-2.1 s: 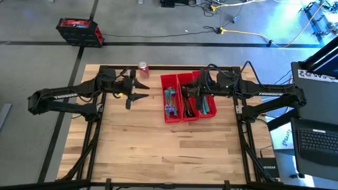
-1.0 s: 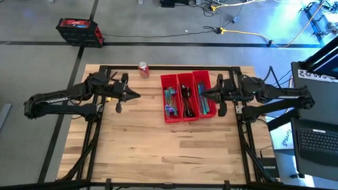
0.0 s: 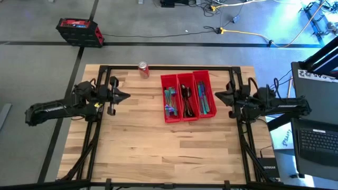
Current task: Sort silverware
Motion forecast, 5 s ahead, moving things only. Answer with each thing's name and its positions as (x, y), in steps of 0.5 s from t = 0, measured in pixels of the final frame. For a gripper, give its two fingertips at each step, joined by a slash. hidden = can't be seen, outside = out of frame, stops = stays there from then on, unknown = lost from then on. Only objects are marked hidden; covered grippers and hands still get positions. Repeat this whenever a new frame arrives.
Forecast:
robot's left gripper: (132, 96)/(132, 96) (131, 97)/(131, 97) (130, 98)/(130, 98) (129, 97)/(129, 97) (133, 100)/(133, 100) (135, 100)/(135, 100) (132, 101)/(132, 101) (131, 106)/(131, 106) (131, 109)/(131, 109) stops
robot's right gripper: (215, 94)/(215, 94) (219, 95)/(219, 95) (218, 97)/(218, 97) (218, 96)/(218, 96) (211, 101)/(211, 101) (209, 103)/(209, 103) (209, 103)/(209, 103) (209, 102)/(209, 102) (209, 104)/(209, 103) (207, 107)/(207, 107) (208, 112)/(208, 112)

